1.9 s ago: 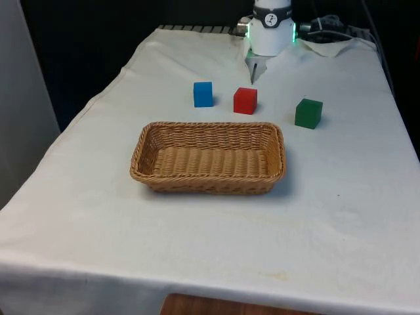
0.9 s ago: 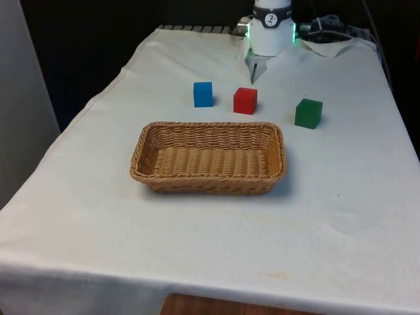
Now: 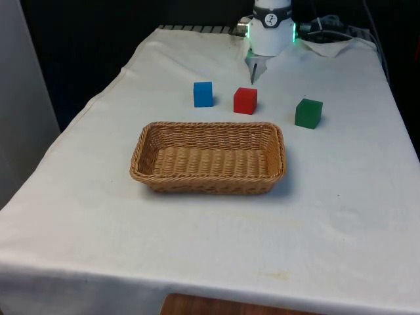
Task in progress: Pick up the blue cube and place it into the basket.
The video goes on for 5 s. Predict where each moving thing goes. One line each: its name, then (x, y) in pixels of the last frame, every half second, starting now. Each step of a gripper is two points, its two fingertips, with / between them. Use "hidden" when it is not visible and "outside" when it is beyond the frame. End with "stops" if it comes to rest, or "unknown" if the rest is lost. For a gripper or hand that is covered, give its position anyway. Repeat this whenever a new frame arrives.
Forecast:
black two-finger gripper: outside outside (201, 15)/(240, 18) (199, 20)/(238, 24) (197, 29)/(235, 33) (195, 37)/(232, 41) (192, 48)/(229, 52) (189, 59)/(225, 63) (184, 65)/(220, 69) (183, 70)/(219, 74) (183, 76)/(219, 80)

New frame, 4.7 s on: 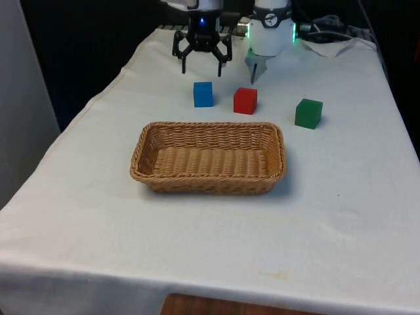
blue cube: (203, 94) (203, 94) (203, 94) (203, 94) (203, 94) (199, 94) (196, 88) (193, 72) (188, 57) (183, 48) (179, 50)
black two-finger gripper: (184, 73)/(219, 76) (183, 78)/(219, 82) (183, 83)/(217, 87) (181, 88)/(216, 92) (182, 92)/(217, 96) (187, 95)/(211, 98) (185, 89)/(207, 91) (182, 73)/(205, 76) (177, 58)/(201, 62) (170, 50)/(196, 54) (165, 51)/(193, 56)

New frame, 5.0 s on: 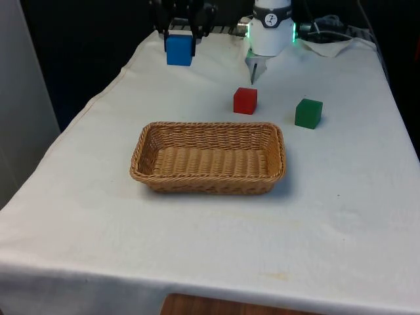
blue cube: (179, 50) (179, 60) (180, 78) (188, 98) (196, 118) (204, 127) (205, 142) (205, 151) (206, 155) stops
black two-finger gripper: (165, 51)/(193, 56) (165, 61)/(194, 66) (165, 79)/(195, 85) (173, 99)/(203, 105) (180, 119)/(211, 125) (190, 129)/(220, 133) (192, 144)/(221, 147) (191, 153)/(220, 155) (188, 155)/(224, 157) (183, 149)/(229, 152) (181, 135)/(228, 137)

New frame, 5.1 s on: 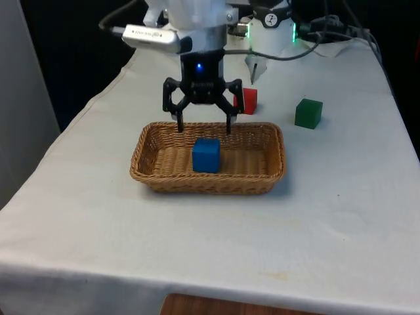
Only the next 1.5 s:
black two-finger gripper: (180, 132)/(228, 134) (177, 106)/(226, 107) (170, 81)/(220, 82) (169, 61)/(219, 61)

